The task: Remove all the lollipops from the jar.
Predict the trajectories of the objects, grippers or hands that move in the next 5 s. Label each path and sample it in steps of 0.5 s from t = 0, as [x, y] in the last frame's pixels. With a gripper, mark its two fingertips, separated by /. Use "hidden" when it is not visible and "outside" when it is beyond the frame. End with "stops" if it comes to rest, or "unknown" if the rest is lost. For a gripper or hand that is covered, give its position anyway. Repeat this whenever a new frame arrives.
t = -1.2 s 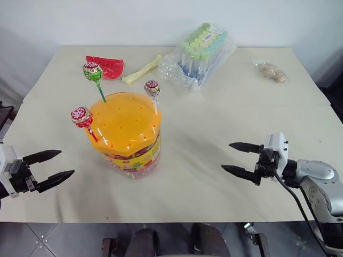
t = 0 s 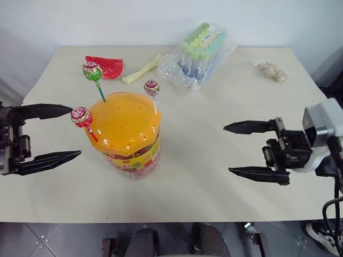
red lollipop: [84, 122] [74, 103] [62, 79] [50, 85] [37, 135] [32, 162] [27, 164] stops
green lollipop: [94, 78] [94, 77] [94, 76] [93, 76] [92, 77] [92, 76] [93, 76] [94, 75] [95, 75] [93, 52] [67, 67]
left gripper: [73, 110]/[81, 152] [81, 94]/[86, 124] [80, 79]/[83, 92] [69, 89]/[71, 92] [44, 137]/[45, 138] [37, 156]/[39, 158] [54, 131]/[57, 133] [81, 104]/[84, 114] [109, 77]/[113, 98] [115, 53]/[118, 62] [84, 71]/[87, 74]
right gripper: [223, 128]/[228, 169] [218, 125]/[225, 167] [213, 124]/[222, 168] [209, 125]/[219, 168] [206, 126]/[215, 167] [205, 128]/[214, 168] [204, 125]/[212, 164] [207, 120]/[213, 160] [211, 116]/[215, 156] [214, 115]/[217, 155] [215, 115]/[217, 156]

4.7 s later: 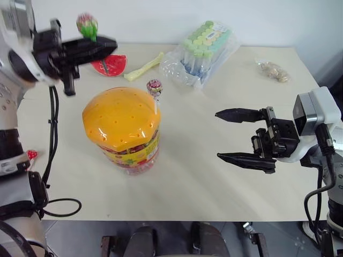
red lollipop: [29, 162] [25, 164] [24, 165] [23, 165] [21, 166] [22, 166] [17, 169] [12, 173] [13, 172] [12, 173] [12, 175]
green lollipop: [91, 37] [51, 87] [51, 140] [59, 150] [65, 139] [64, 139] [60, 142] [56, 144] [57, 144] [55, 145] [54, 145]
purple lollipop with white stick: [155, 94] [150, 93] [149, 93] [148, 93] [146, 93] [146, 94] [142, 95] [134, 92] [179, 28] [225, 89] [244, 136]
left gripper: [115, 41]/[117, 46] [64, 92]/[66, 94] [61, 143]/[63, 145] [55, 153]/[66, 158] [53, 132]/[73, 142] [60, 96]/[65, 125] [62, 94]/[61, 130] [65, 97]/[64, 136] [60, 100]/[61, 138] [35, 117]/[38, 150] [20, 126]/[32, 148]
right gripper: [215, 115]/[217, 155] [214, 116]/[218, 157] [209, 115]/[213, 156] [208, 114]/[213, 155] [212, 110]/[215, 148] [180, 86]/[178, 121] [152, 88]/[146, 123] [129, 96]/[127, 105] [169, 38]/[167, 42] [218, 94]/[217, 96] [244, 136]/[239, 139]

